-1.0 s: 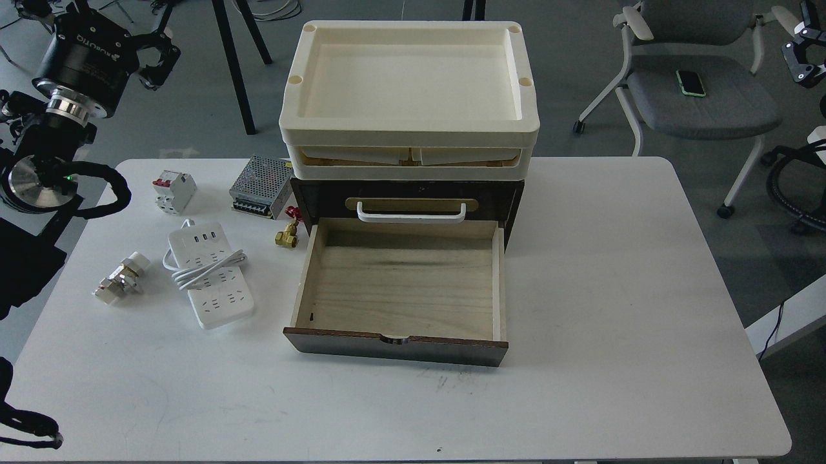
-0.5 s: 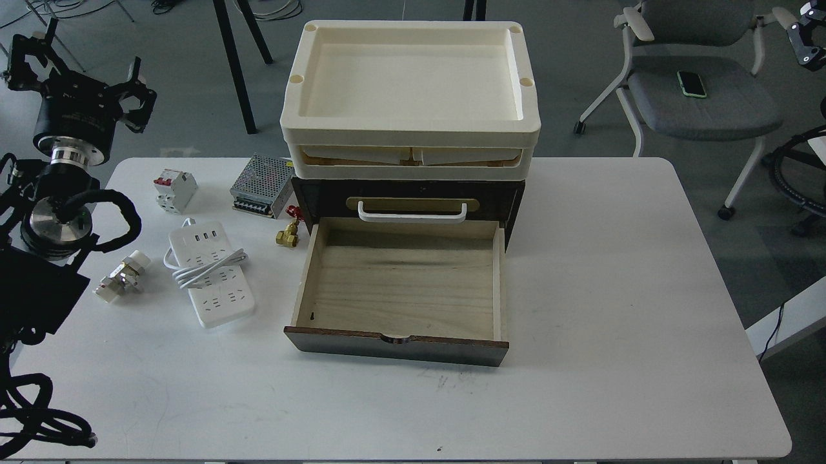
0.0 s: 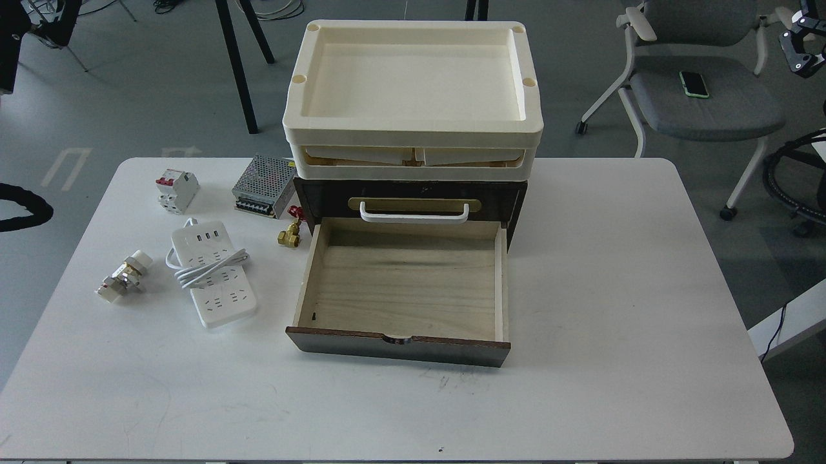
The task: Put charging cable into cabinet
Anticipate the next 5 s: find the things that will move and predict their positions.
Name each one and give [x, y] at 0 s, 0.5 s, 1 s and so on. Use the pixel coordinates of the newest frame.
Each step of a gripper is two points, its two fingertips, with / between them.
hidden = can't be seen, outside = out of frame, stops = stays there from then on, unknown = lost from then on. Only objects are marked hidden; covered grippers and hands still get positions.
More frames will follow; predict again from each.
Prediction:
white power strip with cable: [212, 273] [212, 273] [212, 273] [212, 273] [215, 273] [220, 274] [224, 247] [355, 261] [375, 273] [381, 282] [392, 290]
robot's left gripper: outside [250, 215]/[222, 211] [238, 259]/[200, 240] [239, 266]/[211, 252] [235, 272]/[215, 261] [221, 262]/[221, 262] [214, 219]/[214, 219] [348, 229]/[348, 229] [363, 246]/[363, 246] [382, 253]/[380, 256] [392, 262]/[385, 270]
robot's right gripper: outside outside outside/[819, 7] outside/[825, 21] outside outside outside outside outside outside outside

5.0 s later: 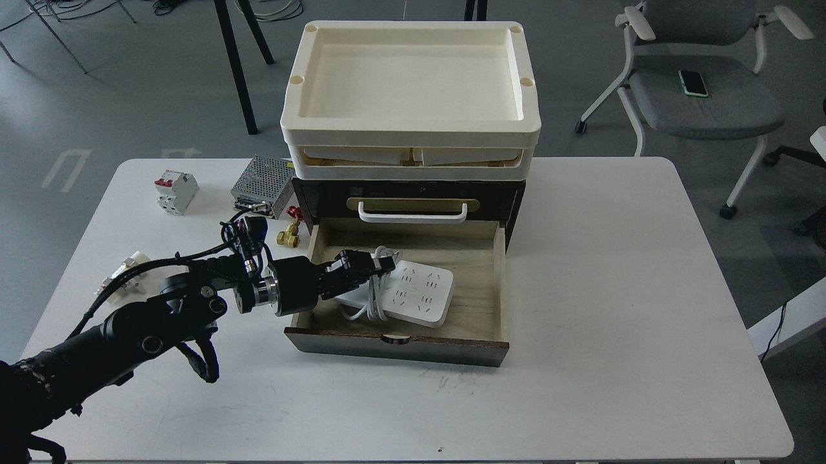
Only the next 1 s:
white power strip with cable: [392, 290] [391, 269] [403, 268]
robot's left gripper: [392, 262]/[385, 270] [356, 219]/[341, 248] [268, 193]/[258, 226]

